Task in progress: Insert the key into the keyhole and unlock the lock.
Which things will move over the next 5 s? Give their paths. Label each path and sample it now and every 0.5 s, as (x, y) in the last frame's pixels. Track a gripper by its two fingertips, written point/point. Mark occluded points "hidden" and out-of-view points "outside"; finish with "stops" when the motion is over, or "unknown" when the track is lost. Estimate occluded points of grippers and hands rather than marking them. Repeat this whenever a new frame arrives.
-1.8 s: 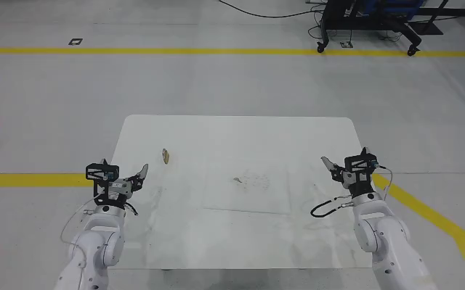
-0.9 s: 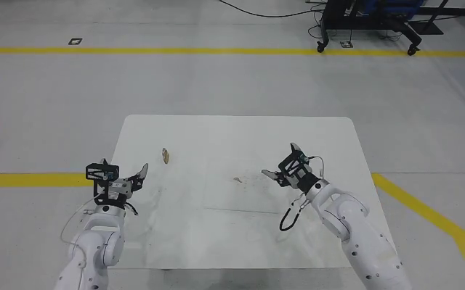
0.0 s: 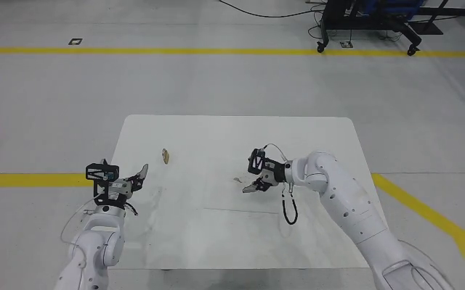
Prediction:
small metal key: (238, 180) (238, 180) (238, 180) (235, 174) (234, 167) (238, 155) (236, 150) (232, 149) (226, 153) (218, 160) (212, 163)
robot's left gripper: (105, 161)/(152, 166) (105, 161)/(152, 166) (105, 161)/(152, 166) (105, 161)/(152, 166) (105, 161)/(152, 166) (98, 160)/(146, 164) (175, 153)/(175, 172) (192, 150)/(163, 155) (205, 159)/(195, 171) (212, 164)/(210, 171) (214, 165)/(213, 173)
robot's right gripper: (244, 193)/(252, 159) (237, 189)/(240, 170) (234, 179)/(234, 179) (234, 170)/(234, 169) (229, 161)/(229, 161) (238, 150)/(238, 149) (240, 139)/(240, 139) (237, 139)/(237, 139) (233, 145)/(233, 145) (221, 152)/(221, 152) (214, 158)/(214, 157)

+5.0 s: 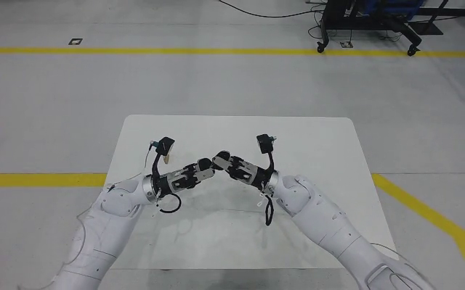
small metal key: (212, 163) (211, 164) (215, 173) (218, 182) (221, 189) (224, 187) (227, 184) (239, 177) (246, 173) stops
robot's left gripper: (214, 165)/(213, 173) (212, 166)/(212, 166) (205, 157)/(205, 157) (215, 177)/(215, 178) (221, 192)/(221, 192) (222, 192)/(222, 192) (223, 191)/(223, 193) (214, 181)/(220, 203) (147, 156)/(173, 169) (138, 156)/(172, 163) (149, 156)/(176, 161)
robot's right gripper: (214, 158)/(214, 157) (214, 158)/(214, 158) (216, 166)/(219, 153) (223, 194)/(231, 166) (230, 198)/(234, 174) (225, 191)/(227, 183) (225, 189)/(225, 189) (249, 172)/(249, 172) stops

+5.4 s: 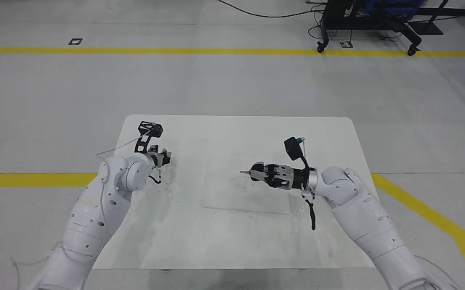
small metal key: (246, 173) (246, 173) (246, 173) (246, 173) (246, 173) (245, 171) (234, 170) (226, 164) (223, 156) (226, 151) (218, 163)
brass padlock: (166, 156) (166, 156) (167, 157) (172, 157) (197, 166) (213, 171) (216, 164) (218, 166) (220, 173) (220, 184) (209, 174)
robot's left gripper: (158, 152)/(174, 155) (165, 153)/(166, 153) (170, 155)/(171, 155) (171, 156)/(171, 156) (205, 165)/(205, 165) (207, 172)/(207, 172) (212, 162)/(212, 162) (215, 164)/(214, 163) (217, 172)/(217, 172) (223, 185)/(223, 185) (208, 169)/(208, 169)
robot's right gripper: (249, 172)/(249, 172) (249, 172)/(249, 172) (249, 172)/(249, 172) (249, 172)/(249, 172) (249, 172)/(249, 172) (249, 172)/(249, 172) (236, 171)/(236, 171) (226, 167)/(226, 167) (227, 156)/(227, 156) (228, 149)/(228, 148) (224, 165)/(224, 165)

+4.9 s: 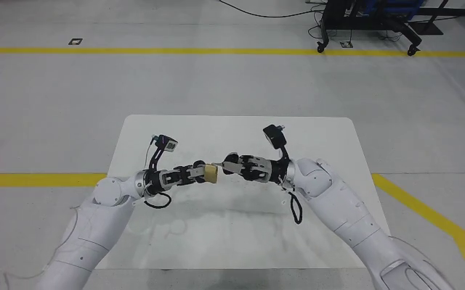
small metal key: (219, 165) (217, 156) (216, 169) (228, 159) (244, 158) (245, 159) (244, 160) (242, 161) (241, 157) (241, 152) (242, 150)
brass padlock: (207, 173) (214, 178) (207, 168) (216, 162) (220, 150) (224, 146) (227, 144) (231, 142) stops
robot's left gripper: (209, 169)/(209, 169) (215, 174)/(215, 174) (214, 160)/(214, 160) (222, 157)/(222, 157) (226, 141)/(226, 141) (232, 138)/(232, 138) (234, 134)/(234, 134) stops
robot's right gripper: (222, 164)/(222, 163) (222, 156)/(221, 155) (218, 168)/(218, 168) (227, 161)/(227, 160) (251, 159)/(250, 159) (251, 155)/(251, 155) (252, 157)/(252, 157) (246, 162)/(246, 162) (241, 158)/(241, 158) (244, 154)/(244, 154) (245, 151)/(245, 152)

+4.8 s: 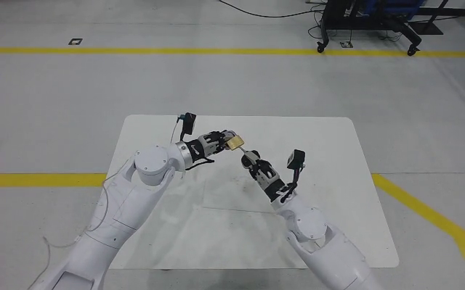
robot's right gripper: (246, 151)/(246, 151) (245, 150)/(245, 151) (242, 150)/(242, 150) (242, 143)/(242, 151) (248, 140)/(245, 161) (272, 138)/(260, 149) (243, 140)/(243, 140) (246, 143)/(241, 148) (249, 145)/(231, 166) (240, 150)/(239, 152) (242, 149)/(241, 149)

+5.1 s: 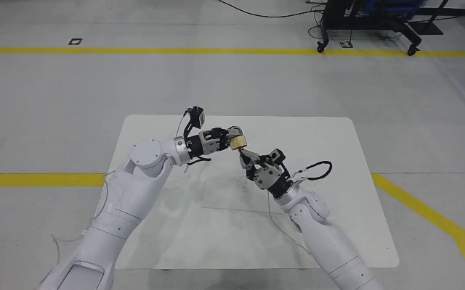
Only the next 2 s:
small metal key: (240, 149) (242, 142) (246, 154) (241, 186) (237, 189)
brass padlock: (237, 139) (235, 133) (240, 144) (240, 177) (239, 182)
robot's left gripper: (242, 131)/(242, 131) (238, 127)/(238, 127) (236, 130)/(236, 129) (244, 175)/(244, 175) (236, 171)/(254, 174)
robot's right gripper: (240, 150)/(240, 150) (249, 143)/(248, 144) (318, 136)/(282, 155) (342, 139)/(301, 155) (342, 139)/(301, 155)

